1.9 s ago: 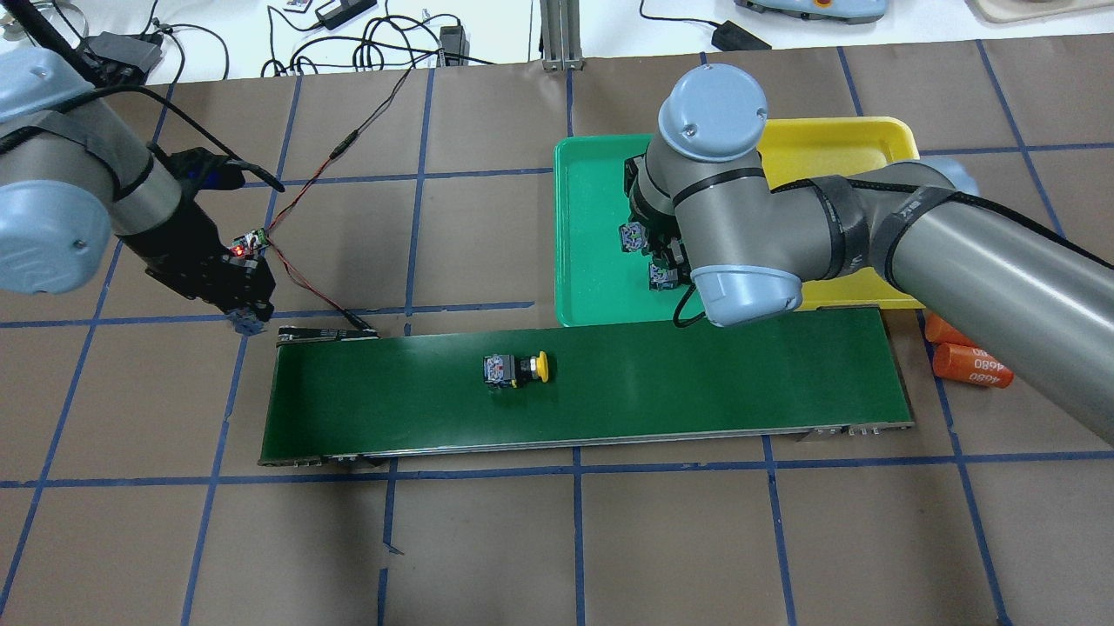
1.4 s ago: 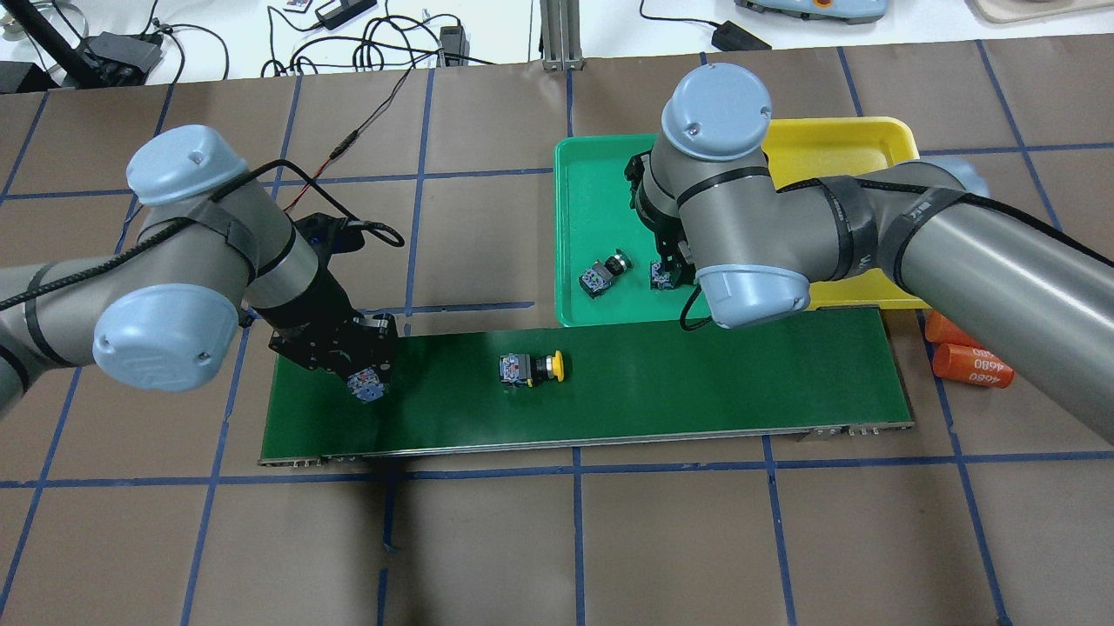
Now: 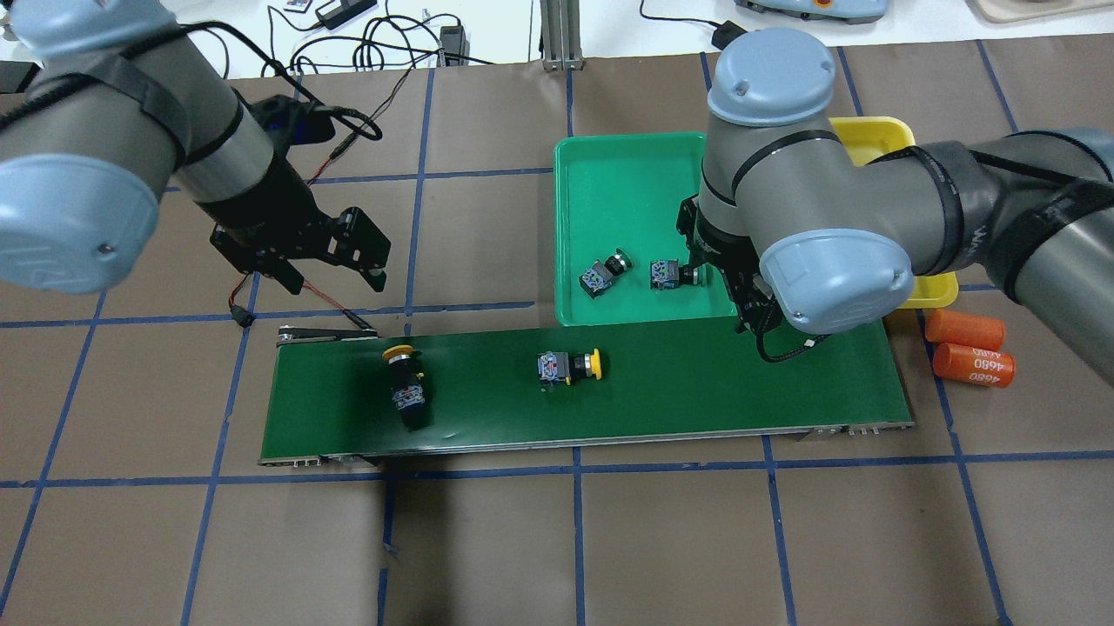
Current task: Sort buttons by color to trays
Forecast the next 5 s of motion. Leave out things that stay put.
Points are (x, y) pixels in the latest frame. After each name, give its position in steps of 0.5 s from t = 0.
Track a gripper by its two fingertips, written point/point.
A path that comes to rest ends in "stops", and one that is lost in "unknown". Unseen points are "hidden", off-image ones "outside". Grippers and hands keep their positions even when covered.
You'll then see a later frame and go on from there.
yellow push button: (569, 367) (579, 366) (590, 365) (608, 365) (619, 363) (636, 363) (652, 362) (665, 360) (679, 353) (731, 272) (833, 246)
yellow push button: (406, 379) (416, 379) (426, 379) (443, 377) (454, 375) (470, 375) (487, 374) (500, 372) (514, 372) (527, 370) (540, 370)
robot's left gripper: (304, 290)/(379, 287) (250, 226)/(336, 231) (248, 227)/(334, 231) (241, 221)/(329, 224) (237, 211)/(326, 212) (239, 208)/(328, 207) (238, 208)/(327, 205) (235, 207)/(325, 204) (233, 203)/(323, 200) stops
robot's right gripper: (701, 266)/(743, 325) (704, 269)/(748, 326) (685, 286)/(722, 345) (674, 293)/(709, 353) (667, 287)/(698, 348) (664, 299)/(695, 360) (662, 326)/(691, 387) (661, 343)/(690, 402) (665, 349)/(681, 376) (715, 266)/(733, 292) (827, 239)/(850, 259)

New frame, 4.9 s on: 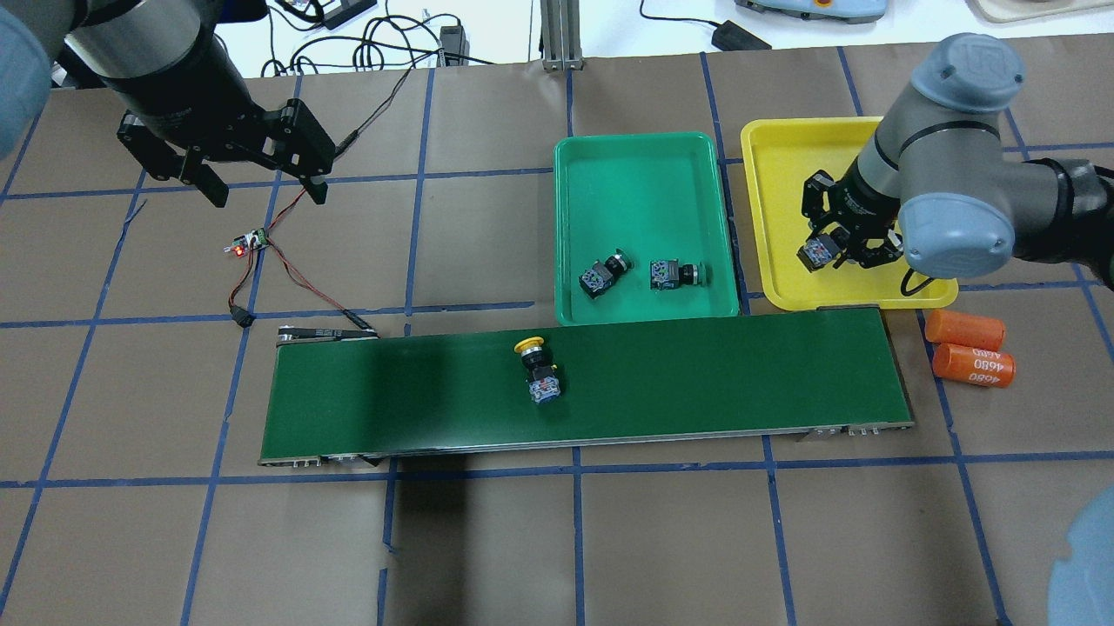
yellow push button: (830, 245) (851, 250) (853, 250) (853, 250) (853, 250) (853, 250) (853, 250) (853, 250) (853, 250) hidden hidden
yellow push button: (538, 370) (554, 369) (569, 368) (584, 367) (599, 366) (613, 365) (628, 364) (644, 363) (659, 362) (675, 362) (691, 363)
robot's left gripper: (229, 200)/(319, 197) (218, 197)/(308, 192) (215, 197)/(305, 191) (214, 197)/(305, 191) (215, 196)/(305, 190) (216, 196)/(306, 190) (215, 196)/(305, 189) (210, 190)/(301, 184) stops
robot's right gripper: (816, 239)/(839, 260) (848, 236)/(871, 257) (844, 214)/(890, 256) (860, 189)/(913, 237) (829, 205)/(895, 254) (742, 247)/(820, 263) (728, 265)/(802, 253) (723, 279)/(793, 267) (705, 293)/(775, 284) (671, 355)/(740, 348) (667, 378)/(731, 373)

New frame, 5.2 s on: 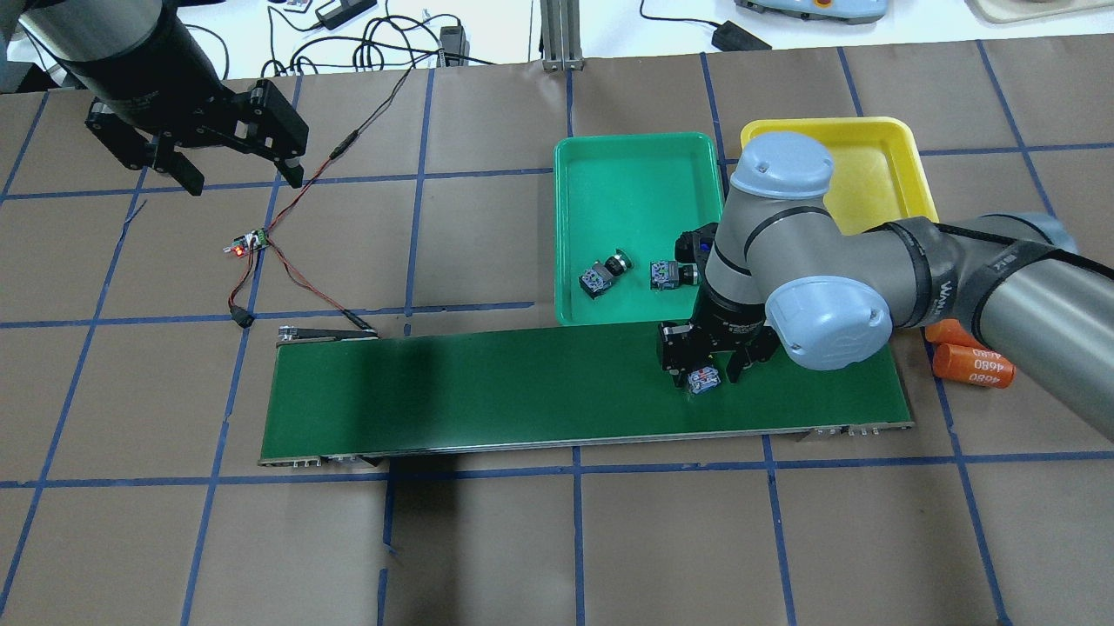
yellow push button: (698, 363) (729, 305) (760, 248) (795, 215) (809, 217) stops
robot's left gripper: (205, 188)/(296, 181) (206, 191)/(296, 184) (210, 199)/(300, 190) (217, 206)/(305, 196) (227, 205)/(315, 194) stops
robot's right gripper: (675, 379)/(732, 375) (699, 355)/(730, 352) (745, 255)/(778, 254) (812, 198)/(842, 196) (823, 199)/(891, 193) (819, 234)/(902, 228) (784, 280)/(870, 269) (774, 261)/(862, 247) (803, 270)/(895, 261) (794, 273)/(889, 275) (788, 275)/(883, 278)

